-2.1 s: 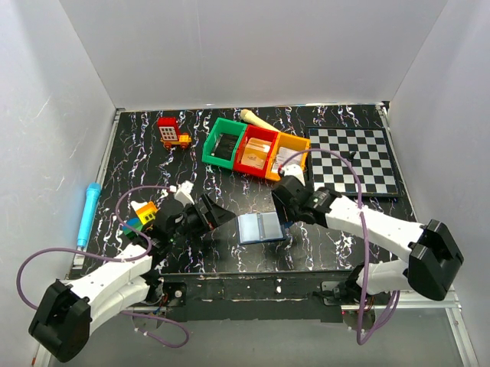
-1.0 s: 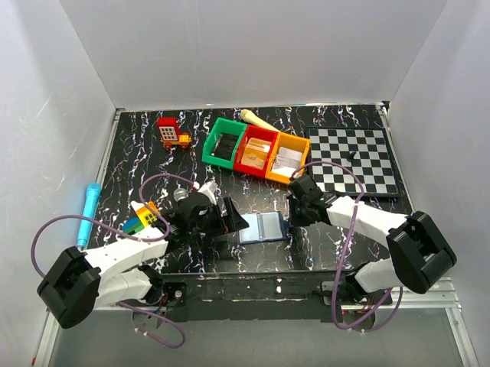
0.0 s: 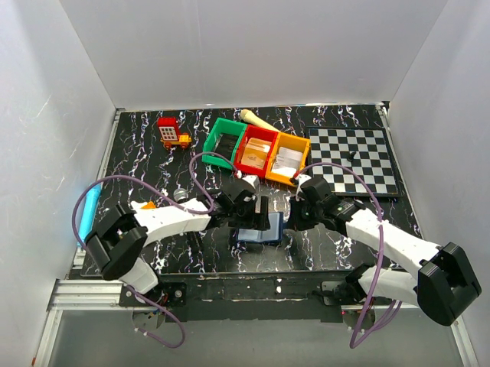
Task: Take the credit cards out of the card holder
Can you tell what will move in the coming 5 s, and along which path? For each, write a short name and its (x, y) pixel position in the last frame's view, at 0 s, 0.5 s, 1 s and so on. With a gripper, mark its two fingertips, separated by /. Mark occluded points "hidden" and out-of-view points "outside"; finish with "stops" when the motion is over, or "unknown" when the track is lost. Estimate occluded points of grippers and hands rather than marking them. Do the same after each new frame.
robot's left gripper: (248, 224)/(269, 226) (251, 225)/(272, 229) (253, 225)/(275, 230) (252, 227)/(274, 232) (251, 227)/(273, 232) (245, 225)/(267, 228) (235, 217)/(258, 219) (253, 223)/(275, 230) (252, 223)/(274, 230) (246, 221)/(269, 227) (241, 219)/(266, 224)

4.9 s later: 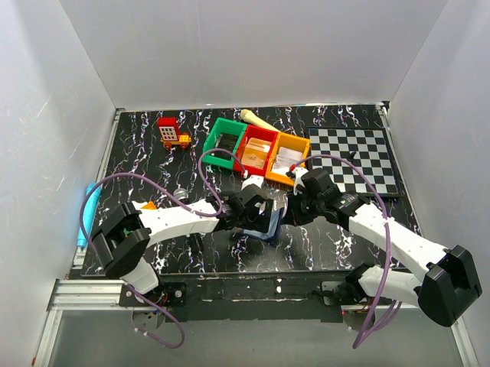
robot's left gripper: (242, 219)/(266, 225) (236, 215)/(262, 219) (230, 209)/(255, 210) (234, 211)/(257, 213) (233, 211)/(253, 212) (245, 214)/(251, 214) (248, 218)/(252, 217) (244, 217)/(250, 216) (248, 216)/(254, 216) (248, 219)/(253, 218) (249, 220)/(252, 219)
robot's right gripper: (284, 221)/(284, 221) (284, 221)/(284, 221) (288, 225)/(288, 225) (293, 222)/(300, 222) (279, 215)/(285, 214) (269, 223)/(269, 223) (274, 229)/(274, 229) (273, 228)/(275, 229) (270, 221)/(276, 222) (264, 219)/(270, 221) (263, 220)/(269, 222)

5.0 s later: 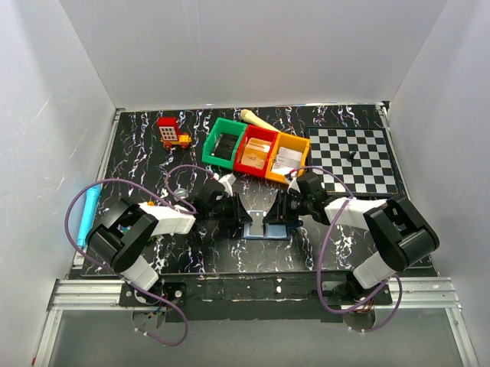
robot's right gripper: (263, 220)/(268, 222) (262, 219)/(267, 221) (261, 222)/(265, 223) (261, 223)/(265, 224) (262, 222)/(265, 224) (262, 223)/(265, 225) (260, 221)/(263, 223) stops

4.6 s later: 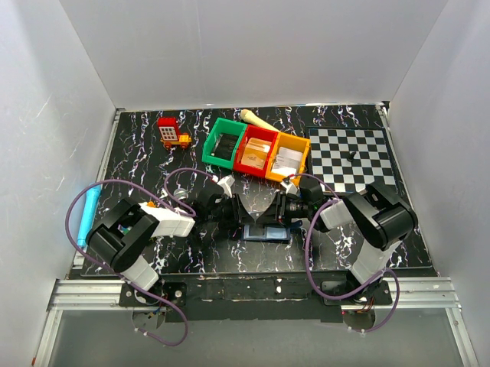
black credit card: (257, 225) (258, 225) (260, 226) (260, 225) (260, 225) (261, 225) (263, 224) (269, 221) (278, 216) (273, 220) (264, 237)
robot's left gripper: (249, 221)/(253, 220) (247, 223)/(251, 222) (248, 223)/(249, 223) (248, 223)/(249, 223) (248, 224)/(249, 223) (248, 224)/(249, 223) (248, 224)/(249, 223) (247, 224)/(249, 224) (242, 218)/(254, 216) (242, 190)/(256, 201) (251, 215)/(254, 229)
robot's right gripper: (256, 221)/(258, 223) (257, 221)/(259, 223) (260, 222)/(262, 223) (263, 221)/(264, 222) (263, 221)/(265, 223) (264, 222)/(264, 222) (266, 222)/(266, 222) (274, 221)/(274, 221) (283, 218)/(283, 218) (267, 233)/(267, 233) (264, 242)/(264, 242)

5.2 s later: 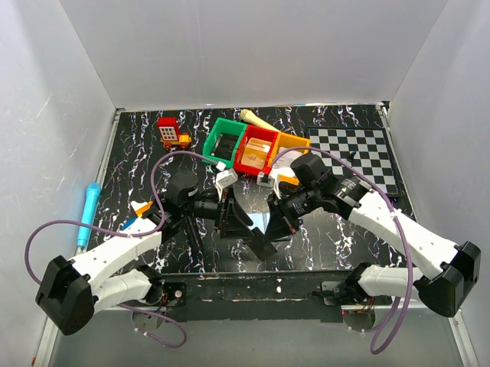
black credit card: (260, 244) (259, 241) (258, 237) (255, 221) (253, 207) (254, 211) (259, 223) (261, 231) stops
robot's left gripper: (253, 224)/(254, 235) (253, 234)/(253, 236) (251, 228)/(251, 229) (243, 204)/(243, 205) (242, 201)/(242, 202) (242, 200)/(243, 203) (246, 186)/(247, 197) (257, 217)/(257, 223) (259, 222)/(259, 225) (260, 221)/(260, 226) (261, 225)/(261, 226)
robot's right gripper: (263, 241)/(263, 241) (261, 240)/(261, 240) (267, 223)/(271, 216) (268, 221)/(273, 214) (264, 208)/(266, 204) (264, 207)/(264, 207) (270, 224)/(270, 224) (271, 230)/(271, 230) stops

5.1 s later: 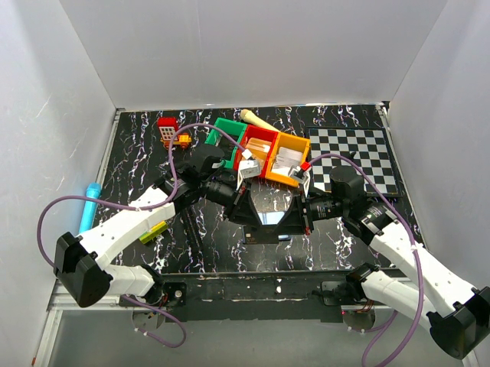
black credit card: (261, 234) (258, 228) (239, 197) (223, 190) (219, 196) (222, 201) (224, 204) (226, 206) (225, 203) (220, 192) (216, 184)
green, red and yellow joined bins: (256, 151) (256, 151) (256, 151) (256, 151) (256, 151) (256, 151) (253, 158) (250, 168) (248, 175) stops
robot's left gripper: (261, 225)/(261, 226) (258, 219)/(258, 220) (234, 187)/(235, 187) (218, 182)/(220, 183) (214, 192)/(215, 193) (218, 197)/(219, 198) (223, 200)/(223, 202) (225, 200)/(225, 202) (222, 203)/(223, 205) (216, 199)/(217, 200) (213, 174)/(214, 176)
robot's right gripper: (272, 232)/(272, 232) (271, 232)/(274, 224) (292, 189)/(313, 191) (298, 169)/(319, 173) (295, 167)/(309, 168) (299, 170)/(303, 170) (298, 174)/(301, 174) (294, 181)/(297, 181) (298, 186)/(301, 185) (294, 191)/(313, 186) (288, 191)/(308, 188)

